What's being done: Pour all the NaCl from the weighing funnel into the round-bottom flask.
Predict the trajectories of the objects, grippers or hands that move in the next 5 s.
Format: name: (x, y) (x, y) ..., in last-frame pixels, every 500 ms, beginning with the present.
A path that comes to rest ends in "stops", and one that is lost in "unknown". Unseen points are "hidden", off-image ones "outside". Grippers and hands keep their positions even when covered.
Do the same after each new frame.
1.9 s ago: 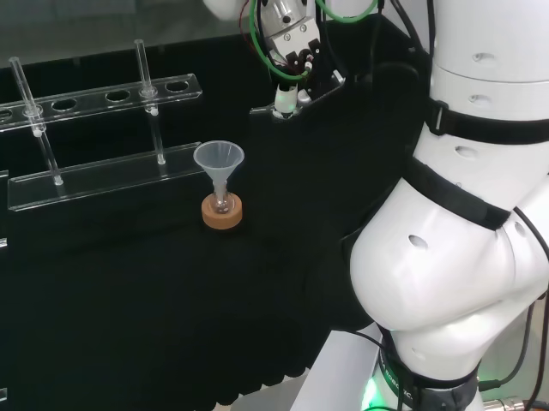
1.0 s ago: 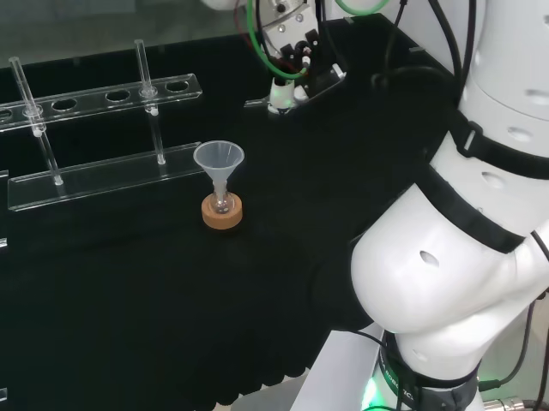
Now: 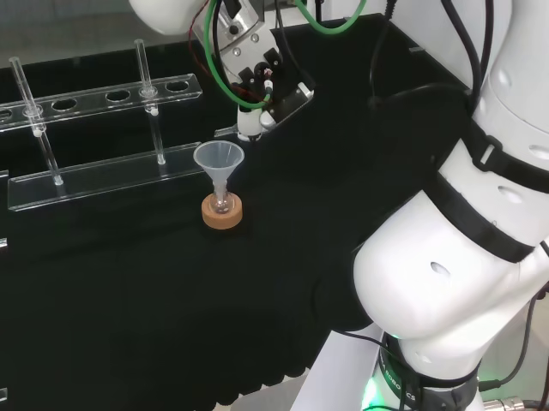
glass weighing funnel: (244, 128) (244, 123) (245, 119) (245, 120) (246, 129) (246, 139) (250, 137) (251, 136) stops

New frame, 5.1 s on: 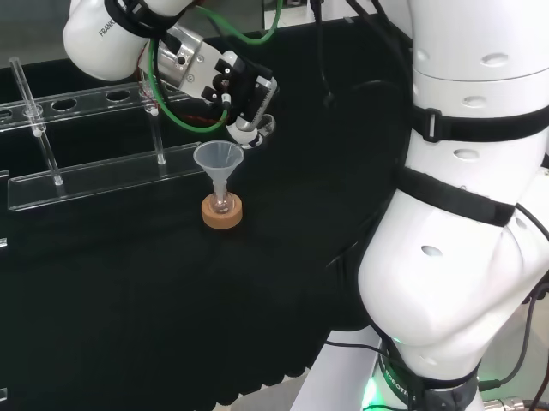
glass weighing funnel: (254, 134) (249, 134) (250, 133) (254, 130) (254, 129) (251, 129) (248, 129) (246, 129) (245, 129) stops
robot's hand: (267, 137) (261, 134) (261, 133) (265, 131) (263, 129) (262, 129) (257, 129) (257, 128) (255, 126) stops

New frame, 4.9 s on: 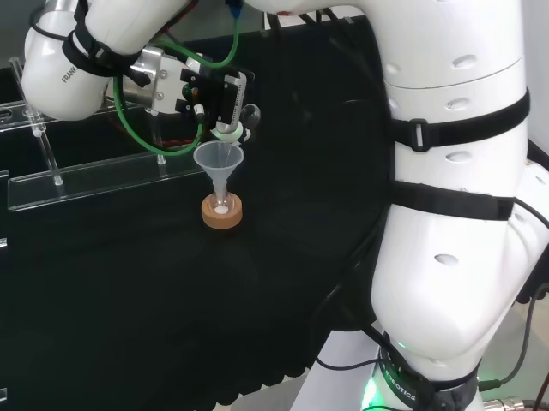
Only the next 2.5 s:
glass weighing funnel: (243, 127) (241, 128) (238, 128) (234, 123) (235, 119) (238, 110)

